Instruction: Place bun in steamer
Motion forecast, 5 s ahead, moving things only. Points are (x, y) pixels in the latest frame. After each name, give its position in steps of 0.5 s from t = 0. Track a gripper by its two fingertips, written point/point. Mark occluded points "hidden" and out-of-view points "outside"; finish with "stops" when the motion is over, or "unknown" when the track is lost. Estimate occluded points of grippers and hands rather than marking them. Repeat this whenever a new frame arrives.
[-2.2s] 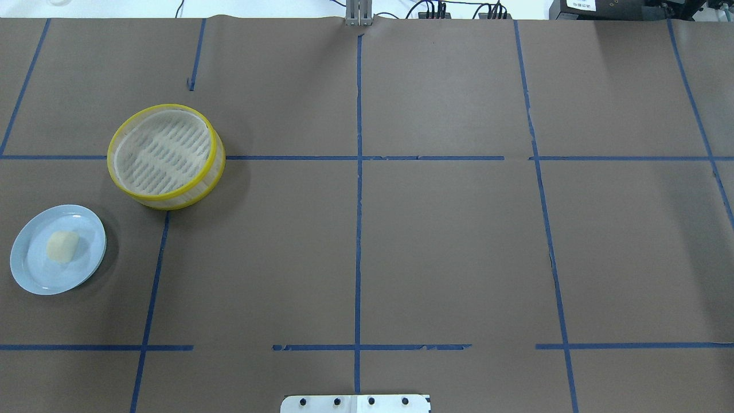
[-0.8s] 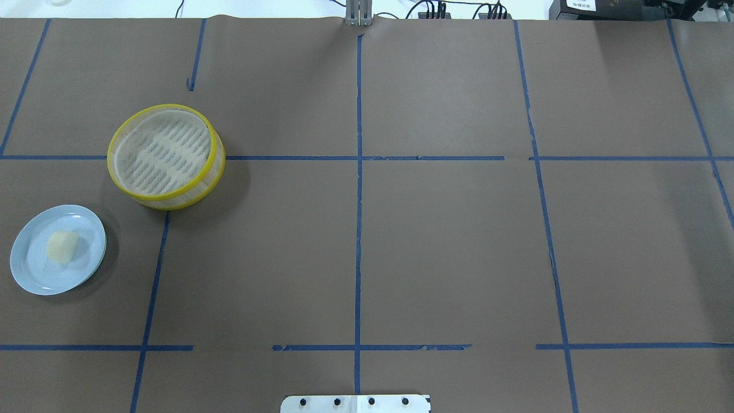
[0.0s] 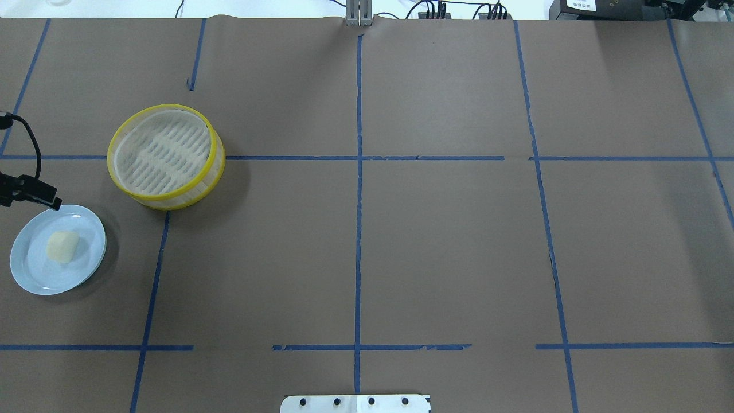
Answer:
white steamed bun: (62, 245) (62, 245) (62, 245) (62, 245) (62, 245) (62, 245) (62, 245) (62, 240) (62, 235) (53, 188) (76, 145)
robot's left gripper: (11, 200)/(56, 204) (22, 234)/(65, 236) (28, 240)/(71, 243) (32, 245)/(74, 248) (36, 247)/(74, 251) (49, 248)/(70, 251) (53, 249)/(67, 250) (54, 247)/(66, 248) (51, 234)/(62, 235) (20, 189)/(32, 191) (61, 139)/(74, 140)

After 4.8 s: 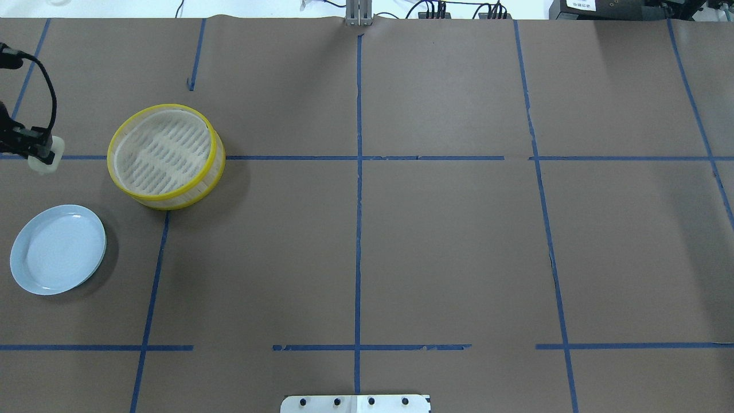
white steamed bun: (46, 155) (113, 137) (150, 143) (162, 154) (166, 160) (170, 165) stops
robot's left gripper: (37, 156)/(50, 158) (109, 141)/(121, 143) (147, 154)/(158, 156) (159, 162)/(168, 164) (162, 168)/(175, 171) (146, 153)/(185, 162) (100, 104)/(145, 115) outside/(4, 90) outside outside outside

